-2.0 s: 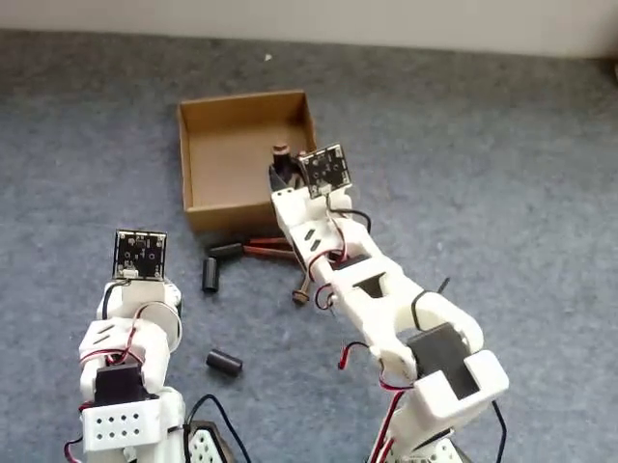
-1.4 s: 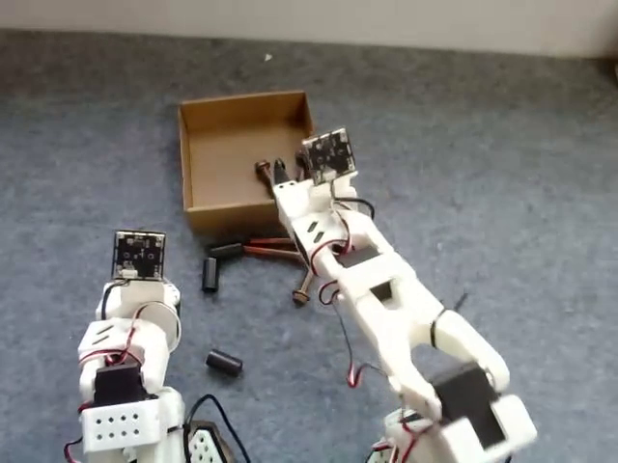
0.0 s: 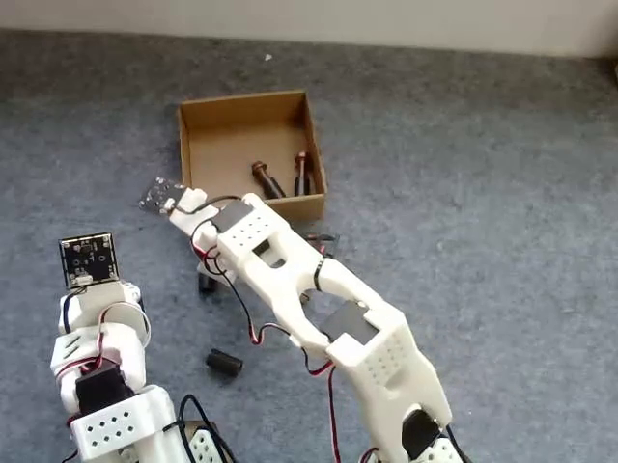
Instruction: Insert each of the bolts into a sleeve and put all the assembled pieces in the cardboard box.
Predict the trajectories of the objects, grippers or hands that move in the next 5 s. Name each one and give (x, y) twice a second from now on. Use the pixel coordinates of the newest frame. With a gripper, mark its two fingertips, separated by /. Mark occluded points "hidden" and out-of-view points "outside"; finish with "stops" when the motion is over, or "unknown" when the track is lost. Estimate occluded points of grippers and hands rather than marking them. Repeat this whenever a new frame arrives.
left gripper: (102, 284)/(120, 282) (102, 284)/(120, 282) (111, 282)/(128, 280) (119, 280)/(137, 278) (168, 267)/(183, 274) (217, 255)/(228, 270) (265, 244)/(271, 266) (281, 244)/(284, 266) (286, 245)/(288, 265) (290, 245)/(292, 262) (295, 241)/(296, 252)
right gripper: (219, 265)/(234, 242) (222, 260)/(233, 245) (273, 277)/(285, 264) (323, 293)/(338, 284) (361, 287)/(376, 281) (398, 281)/(415, 278) (429, 275)/(447, 275) stops

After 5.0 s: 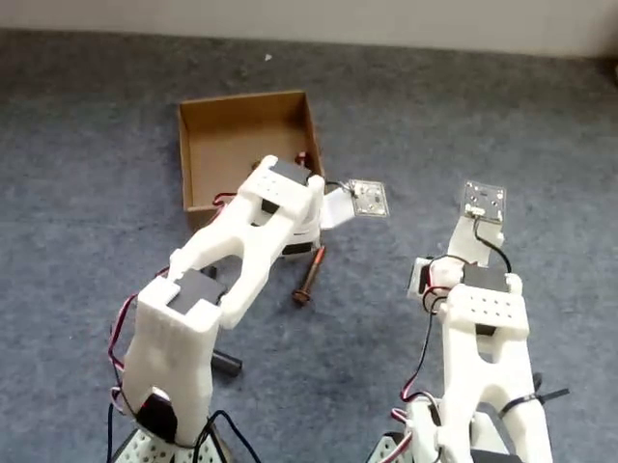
black sleeve: hidden hidden (434, 264) (416, 251) (354, 243) (312, 248) (288, 255) (278, 265) stops
copper bolt: hidden hidden hidden hidden (250, 234) (251, 220) (253, 209) (256, 212) (257, 225) (258, 239) (274, 263)
left gripper: (295, 241)/(296, 252) (295, 230)/(296, 240) (281, 226)/(288, 234) (250, 231)/(261, 237) (240, 220)/(261, 224) (233, 200)/(257, 201) (230, 189)/(257, 188) (232, 192)/(259, 189) (234, 206)/(260, 203) (235, 224)/(261, 222) (254, 236)/(287, 246)
right gripper: (431, 277)/(448, 277) (431, 277)/(448, 277) (426, 269)/(443, 269) (402, 255)/(427, 258) (341, 250)/(365, 247) (300, 256)/(323, 246) (276, 265)/(299, 250) (265, 273)/(288, 257) (262, 277)/(284, 260) (263, 281)/(282, 260) (266, 279)/(287, 261)

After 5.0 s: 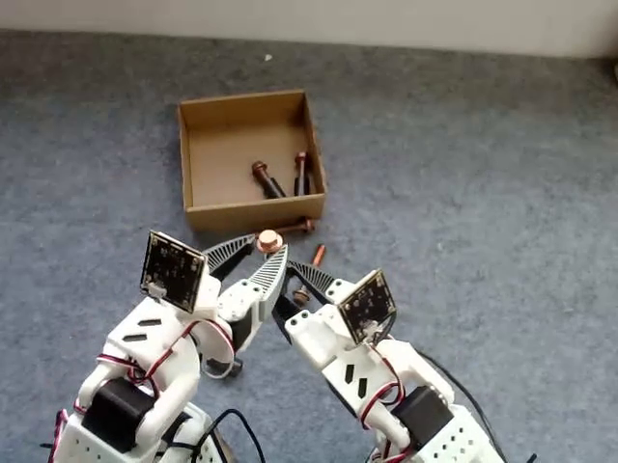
black sleeve: (274, 268) (275, 262) (290, 259) (300, 258) (319, 284) (340, 319) hidden hidden hidden hidden (359, 299)
copper bolt: (274, 263) (278, 265) (278, 264) (276, 294) (276, 315) stops
left gripper: (254, 236)/(287, 246) (232, 244)/(265, 258) (208, 245)/(243, 260) (197, 249)/(228, 260) (200, 265)/(226, 272) (204, 279)/(229, 286) (205, 283)/(229, 290) (205, 284)/(230, 292) (205, 285)/(230, 292) (205, 285)/(230, 292) (212, 281)/(237, 288)
right gripper: (266, 279)/(287, 261) (268, 275)/(289, 257) (281, 264)/(302, 251) (289, 258)/(312, 248) (306, 286)/(329, 275) (330, 320)/(348, 309) (343, 333)/(359, 324) (343, 328)/(358, 319) (339, 327)/(363, 317) (342, 326)/(361, 318) (348, 312)/(366, 306)

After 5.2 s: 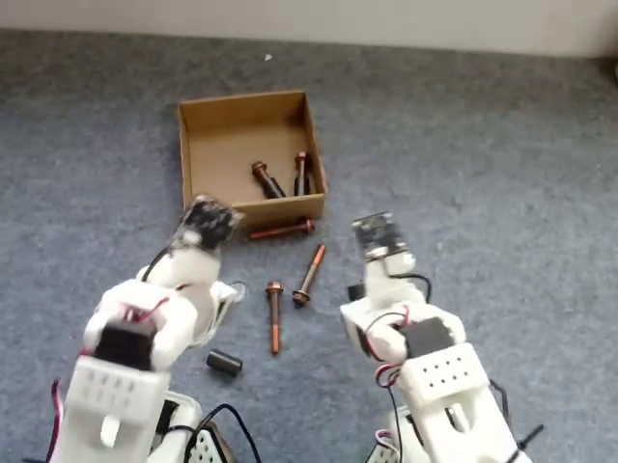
black sleeve: (359, 299) (384, 273) (384, 273) (383, 275) (369, 284) (336, 281) (303, 278) (287, 275) (279, 280) (274, 284) (277, 264)
copper bolt: (275, 315) (275, 315) (275, 315) (260, 305) (258, 277) (253, 258) (249, 240) (255, 236) (260, 240) (261, 240) (229, 225)
left gripper: (217, 279)/(241, 285) (249, 288)/(273, 294) (261, 293)/(282, 298) (259, 287)/(270, 291) (253, 261)/(266, 262) (241, 244)/(259, 243) (228, 227)/(252, 224) (231, 223)/(258, 220) (237, 227)/(264, 224) (238, 227)/(265, 223) (204, 216)/(231, 207)
right gripper: (351, 303)/(370, 298) (374, 279)/(394, 277) (374, 279)/(394, 277) (372, 281)/(392, 279) (358, 290)/(380, 285) (326, 289)/(347, 280) (293, 288)/(314, 274) (277, 285)/(298, 269) (271, 290)/(287, 271) (267, 294)/(281, 274) (273, 276)/(290, 259)

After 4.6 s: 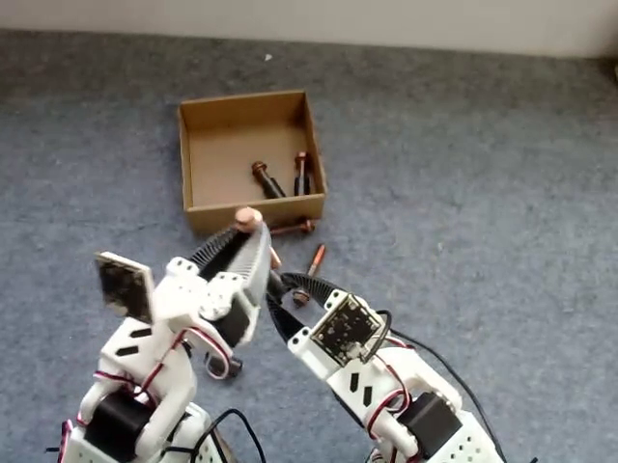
black sleeve: (273, 284) (278, 259) (280, 251) (281, 252) (282, 254) (261, 249) (228, 242) (215, 245) stops
copper bolt: (261, 239) (221, 222) (260, 238) (261, 245) (263, 253) (231, 239) (181, 220) (139, 227) (64, 237) (60, 250) (60, 250)
left gripper: (238, 227)/(265, 223) (196, 213)/(222, 204) (238, 227)/(263, 225) (241, 231)/(265, 232) (245, 235)/(267, 240) (205, 228)/(231, 225) (144, 218)/(175, 202) (105, 227)/(131, 211) (32, 242)/(53, 220) (28, 255)/(46, 231) (28, 255)/(46, 231)
right gripper: (267, 294)/(281, 274) (274, 272)/(292, 255) (276, 270)/(295, 247) (277, 271)/(296, 248) (277, 272)/(298, 249) (273, 275)/(288, 260) (271, 280)/(280, 275) (284, 288)/(293, 283) (252, 331)/(266, 317) (221, 366)/(235, 344) (220, 370)/(231, 352)

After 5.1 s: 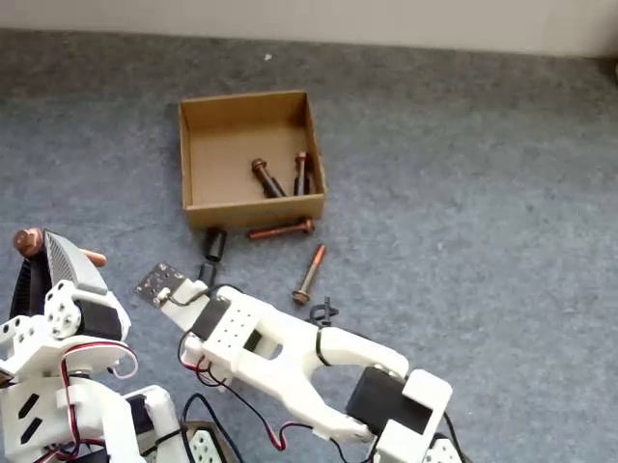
copper bolt: (60, 250) (68, 246) (110, 246) (170, 250) (230, 253) (249, 256) (257, 261) (264, 277) (285, 282) (309, 263) (308, 264)
black sleeve: hidden (269, 292) (270, 292) (272, 291) (273, 290) (274, 290) (274, 292) (272, 294) (285, 283) (309, 266) (309, 269)
left gripper: (28, 255)/(46, 231) (36, 250)/(54, 228) (79, 245)/(99, 228) (141, 243)/(166, 232) (204, 240)/(233, 236) (223, 243)/(253, 242) (233, 247)/(262, 247) (243, 261)/(278, 269) (214, 268)/(259, 280) (153, 264)/(185, 262) (141, 276)/(154, 272)
right gripper: (220, 371)/(230, 354) (246, 328)/(263, 312) (259, 301)/(280, 286) (259, 297)/(280, 281) (258, 292)/(280, 275) (259, 294)/(279, 275) (261, 296)/(279, 275) (260, 297)/(279, 275) (274, 284)/(295, 266) (294, 266)/(320, 255) (294, 272)/(320, 261)

